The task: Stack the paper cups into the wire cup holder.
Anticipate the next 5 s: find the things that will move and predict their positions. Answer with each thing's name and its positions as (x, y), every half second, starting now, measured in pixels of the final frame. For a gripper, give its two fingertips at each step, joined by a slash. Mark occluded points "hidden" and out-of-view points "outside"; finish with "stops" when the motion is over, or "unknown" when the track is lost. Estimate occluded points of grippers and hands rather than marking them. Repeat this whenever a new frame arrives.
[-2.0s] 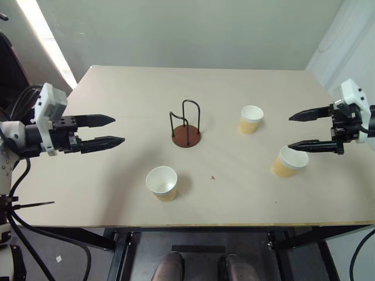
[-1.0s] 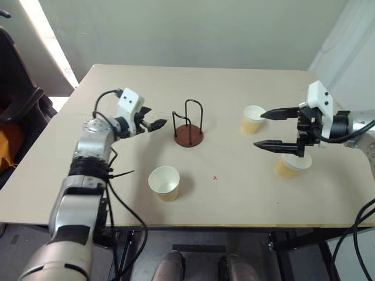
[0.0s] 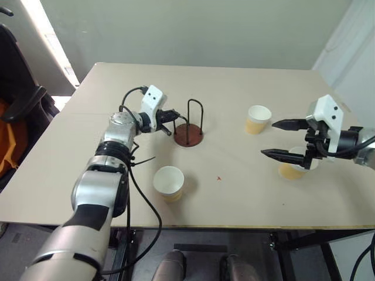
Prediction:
wire cup holder with wooden base: (188, 125) (218, 149) (227, 173) (226, 174) (226, 175) (226, 175) (221, 174) stops
paper cup with tan sleeve: (298, 164) (302, 165) (299, 164) (299, 163) (299, 163) (296, 162) (289, 135) (240, 134) (231, 148) (223, 167) (224, 170)
paper cup with tan sleeve: (258, 120) (262, 121) (260, 120) (258, 120) (258, 120) (256, 119) (253, 118) stops
left gripper: (179, 114)/(180, 115) (212, 128)/(213, 131) (222, 152)/(223, 155) (208, 143)/(211, 159) (186, 125)/(191, 150) (178, 121)/(181, 153) (171, 122)/(176, 153) (169, 126)/(173, 157) (169, 131)/(173, 162) (168, 107)/(178, 136) (186, 105)/(199, 131)
right gripper: (272, 125)/(261, 152) (285, 150)/(281, 180) (273, 156)/(270, 187) (283, 154)/(279, 184) (301, 152)/(295, 177) (295, 162)/(291, 180) (291, 139)/(287, 143) (248, 138)/(244, 146) (238, 152)/(236, 161) (234, 104)/(242, 133) (248, 110)/(246, 129)

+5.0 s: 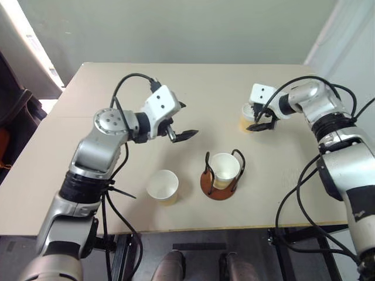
wire cup holder with wooden base: (220, 175) (220, 175) (218, 174) (216, 174) (214, 173) (213, 173) (213, 173) (218, 174) (218, 174) (218, 174) (223, 174)
paper cup with tan sleeve: (224, 170) (224, 170) (222, 169) (218, 169) (216, 168) (215, 168) (216, 168) (221, 170) (221, 170) (221, 170) (226, 170)
paper cup with tan sleeve: (251, 118) (252, 118) (249, 110) (239, 110) (228, 133) (224, 151) (219, 160) (221, 165) (221, 165) (221, 165) (227, 166)
paper cup with tan sleeve: (163, 187) (163, 187) (161, 186) (158, 187) (156, 186) (155, 185) (156, 185) (161, 184) (161, 184) (161, 184) (161, 165)
left gripper: (186, 105)/(199, 131) (196, 110)/(207, 138) (192, 110)/(202, 138) (171, 117)/(177, 147) (148, 131)/(150, 162) (135, 140)/(135, 172) (139, 140)/(137, 171) (147, 142)/(143, 169) (158, 155)/(154, 173) (169, 167)/(165, 176) (169, 149)/(169, 152)
right gripper: (248, 110)/(246, 129) (248, 117)/(247, 132) (249, 112)/(246, 119) (243, 113)/(240, 120) (234, 137)/(232, 144) (231, 150)/(230, 161) (223, 131)/(231, 156) (240, 123)/(246, 155) (245, 118)/(245, 153) (251, 113)/(244, 152) (284, 123)/(284, 164)

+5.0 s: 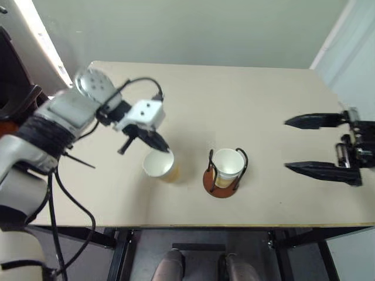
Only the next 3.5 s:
wire cup holder with wooden base: (223, 174) (226, 176) (233, 179) (233, 179) (233, 179) (232, 178) (230, 177) (228, 177)
paper cup with tan sleeve: (226, 170) (229, 171) (237, 174) (237, 174) (237, 174) (236, 174) (234, 173) (231, 173)
paper cup with tan sleeve: (227, 166) (230, 167) (238, 170) (238, 170) (238, 170) (237, 170) (235, 169) (233, 169)
paper cup with tan sleeve: (161, 165) (224, 122) (232, 148) (238, 160) (245, 153) (241, 157) (237, 163) (233, 165)
left gripper: (169, 149)/(169, 152) (234, 98)/(233, 104) (245, 126)/(243, 131) (253, 141)/(250, 146) (259, 133)/(257, 138) (254, 130)/(246, 141) (248, 127)/(234, 146) (236, 111)/(222, 136)
right gripper: (284, 123)/(284, 164) (346, 126)/(338, 164) (346, 136)/(337, 176) (343, 141)/(333, 181) (338, 143)/(329, 182) (329, 141)/(320, 179) (321, 138)/(313, 175) (312, 133)/(306, 170)

